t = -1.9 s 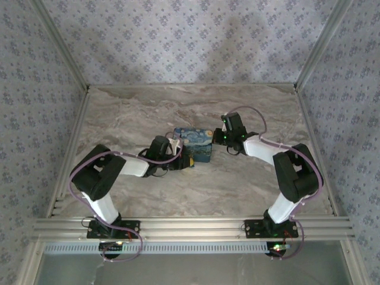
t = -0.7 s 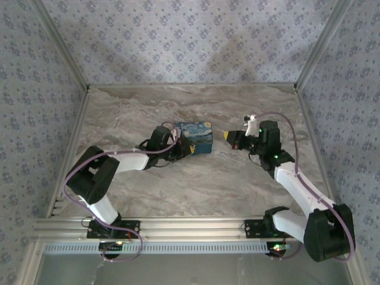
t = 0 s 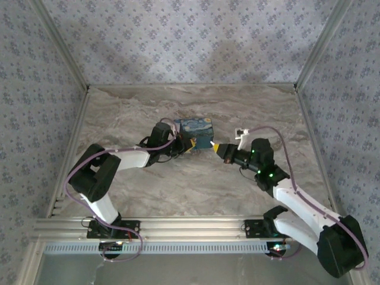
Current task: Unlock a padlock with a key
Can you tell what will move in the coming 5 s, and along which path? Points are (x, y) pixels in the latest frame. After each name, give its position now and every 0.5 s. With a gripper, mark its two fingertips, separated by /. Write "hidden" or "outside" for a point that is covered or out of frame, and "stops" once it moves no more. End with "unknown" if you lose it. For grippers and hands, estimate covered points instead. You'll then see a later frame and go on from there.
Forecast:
small silver key: (213, 144) (205, 152) (202, 151) (198, 149) (197, 149) stops
robot's right gripper: (215, 145)/(215, 145) (207, 153)/(207, 153) (200, 155)/(200, 155) (198, 151)/(199, 151) (198, 150)/(198, 150) (198, 147)/(198, 148) stops

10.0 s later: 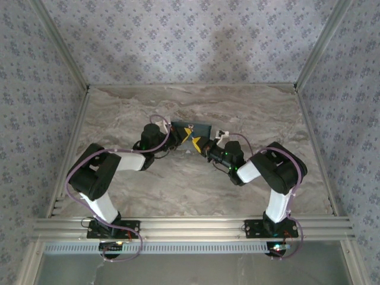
Starry Night tin box: (191, 132) (191, 131) (189, 131) (189, 132) (189, 135) (193, 138) stops
small blue padlock: (191, 134) (191, 132) (190, 132) (189, 134) (190, 139) (194, 147) (194, 148) (193, 149) (192, 149) (192, 150) (192, 153)
small silver key: (193, 138) (192, 136) (192, 136) (191, 138) (192, 144) (196, 153) (196, 154) (196, 155) hidden hidden hidden
robot's left gripper: (190, 132)/(190, 132) (191, 131)/(191, 130) (190, 131)/(190, 131) (189, 133)/(189, 132) (190, 140)/(190, 140) (192, 145)/(192, 144) (192, 145)/(193, 145) (193, 146)/(193, 146) (193, 146)/(193, 146) (192, 146)/(192, 146) (191, 151)/(191, 150)
robot's right gripper: (194, 139)/(194, 139) (194, 135)/(194, 135) (193, 135)/(193, 135) (192, 137)/(192, 137) (194, 143)/(195, 147) (203, 153)/(207, 156) (200, 153)/(208, 151) (194, 154)/(202, 150) (193, 152)/(199, 148) (194, 151)/(194, 150) (194, 159)/(201, 155)

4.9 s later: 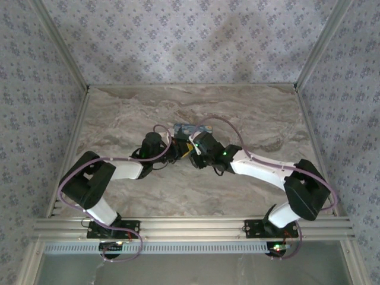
small blue padlock: (192, 152) (194, 159) (193, 162) (194, 163) (195, 163) (195, 162) (197, 157) (196, 155) (193, 158) (192, 159) (191, 161)
small silver key: hidden (195, 164) (194, 168) (195, 169) (196, 169) (197, 166) (201, 158) (200, 158) (197, 161) hidden hidden
robot's left gripper: (191, 148)/(192, 148) (191, 157)/(192, 157) (191, 161)/(193, 159) (188, 160)/(192, 157) (181, 159)/(188, 156) (191, 161)/(198, 159) (198, 153)/(200, 152) (197, 153)/(197, 152) (193, 154)/(194, 154) stops
robot's right gripper: (192, 157)/(199, 153) (199, 160)/(205, 158) (204, 157)/(208, 156) (204, 154)/(210, 152) (199, 156)/(207, 153) (204, 158)/(212, 155) (208, 158)/(216, 156) (210, 160)/(217, 157) (199, 166)/(206, 160) (193, 163)/(199, 157) (194, 160)/(196, 158)

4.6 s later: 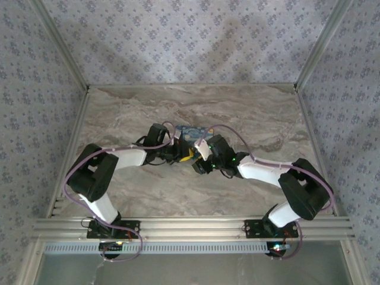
small blue padlock: (191, 160) (190, 162) (189, 164) (189, 165) (189, 166) (188, 165) (187, 164) (185, 163) (183, 163) (192, 158) hidden
robot's left gripper: (192, 155)/(192, 155) (191, 156)/(191, 155) (189, 157)/(191, 156) (181, 161)/(185, 157) (160, 150)/(167, 146) (166, 143)/(172, 139) (172, 143)/(177, 140) (173, 142)/(178, 139) (173, 143)/(178, 139) (160, 142)/(166, 137) (149, 146)/(156, 141)
robot's right gripper: (193, 163)/(199, 157) (194, 159)/(194, 159) (193, 161)/(193, 160) (191, 170)/(192, 169) (192, 170)/(192, 169) (192, 169)/(192, 168) (191, 167)/(191, 166) (188, 166)/(188, 166) (185, 163)/(185, 163) (187, 155)/(188, 155) (211, 145)/(211, 145)

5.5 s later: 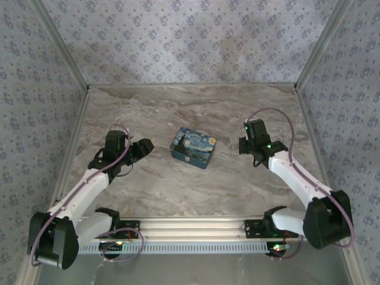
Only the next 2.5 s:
robot's left gripper: (144, 149)/(152, 144) (144, 152)/(152, 146) (141, 153)/(152, 146) (119, 134)/(139, 128) (107, 145)/(128, 141) (107, 137)/(127, 134)
robot's right gripper: (247, 140)/(247, 140) (248, 148)/(249, 148) (235, 141)/(247, 140) (252, 130)/(274, 134) (263, 137)/(284, 142) (257, 135)/(278, 137)

